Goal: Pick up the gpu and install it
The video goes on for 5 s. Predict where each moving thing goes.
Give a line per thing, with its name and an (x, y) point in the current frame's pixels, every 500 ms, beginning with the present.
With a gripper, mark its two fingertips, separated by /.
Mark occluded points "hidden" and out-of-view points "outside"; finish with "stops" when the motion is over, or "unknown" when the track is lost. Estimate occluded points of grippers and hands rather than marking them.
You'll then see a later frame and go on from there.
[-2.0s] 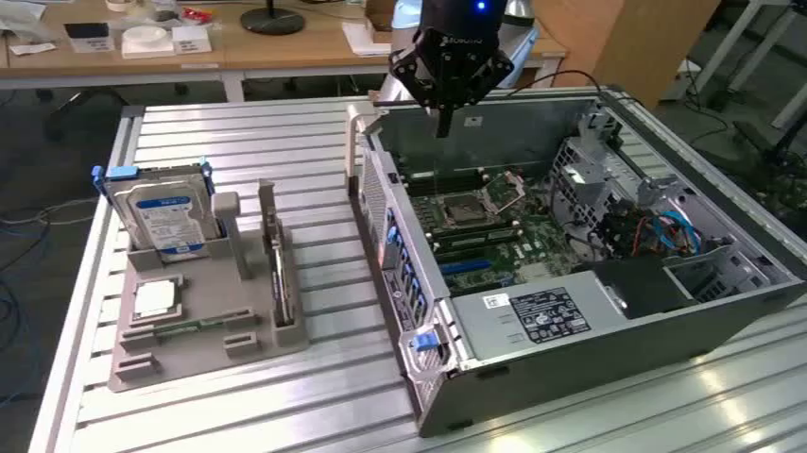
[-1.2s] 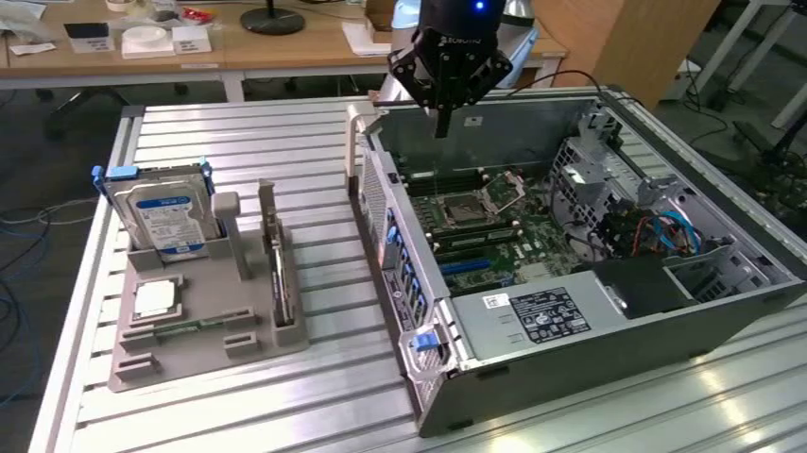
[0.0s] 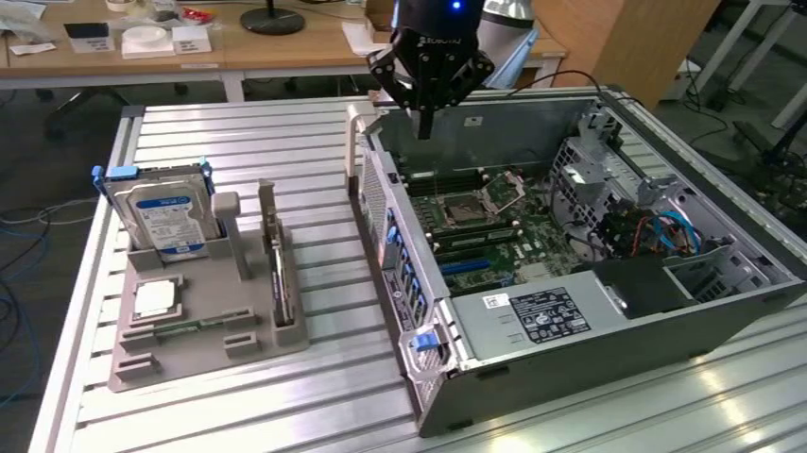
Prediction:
black Robotiq gripper: (421, 138)/(427, 138) (405, 140)/(412, 140) (399, 140)/(405, 140) (389, 142)/(396, 142) (382, 142)/(388, 142) (374, 144)/(382, 144) (366, 144)/(373, 144) (356, 146)/(363, 146) (346, 147)/(354, 147) (337, 148)/(345, 148) (329, 150)/(337, 150)

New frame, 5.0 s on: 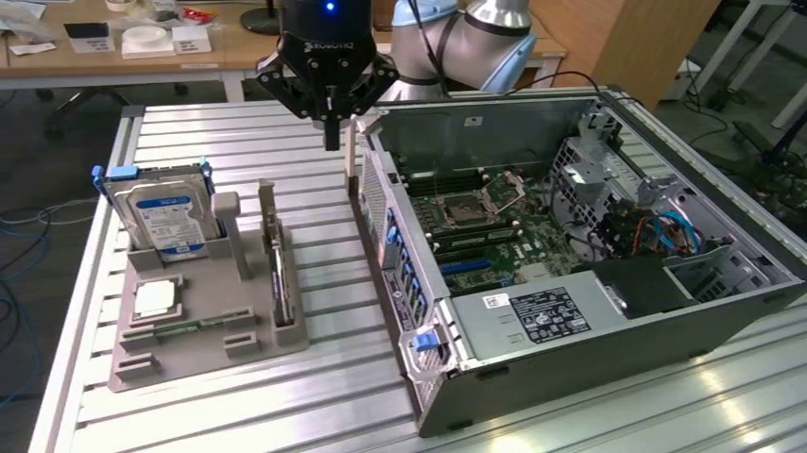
black Robotiq gripper: (329, 150)/(337, 150) (321, 151)/(328, 150) (312, 152)/(319, 152) (303, 154)/(311, 154) (295, 156)/(302, 156) (286, 158)/(293, 158) (275, 160)/(283, 160) (264, 163)/(272, 163) (252, 166)/(261, 165) (241, 169)/(249, 168) (236, 170)/(249, 168)

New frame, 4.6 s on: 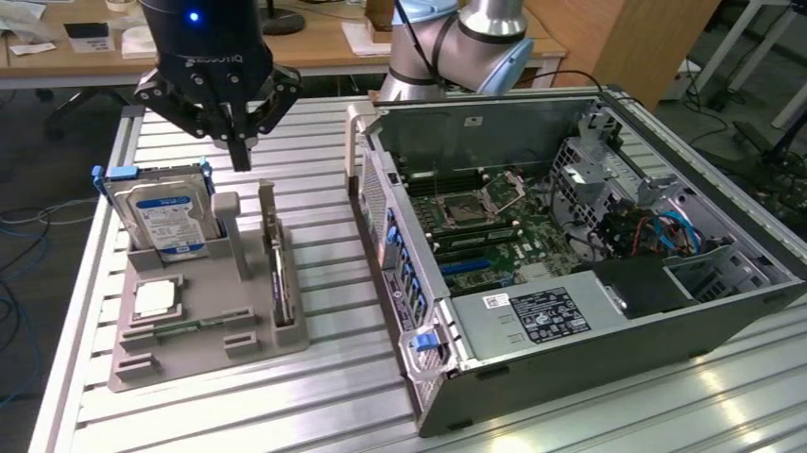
black Robotiq gripper: (238, 170)/(247, 169) (235, 170)/(250, 168) (232, 170)/(253, 168) (229, 170)/(256, 168) (226, 170)/(259, 167) (220, 171)/(264, 167) (216, 173)/(269, 168) (218, 176)/(270, 171) (219, 181)/(271, 176) (220, 186)/(272, 181) (220, 193)/(276, 187)

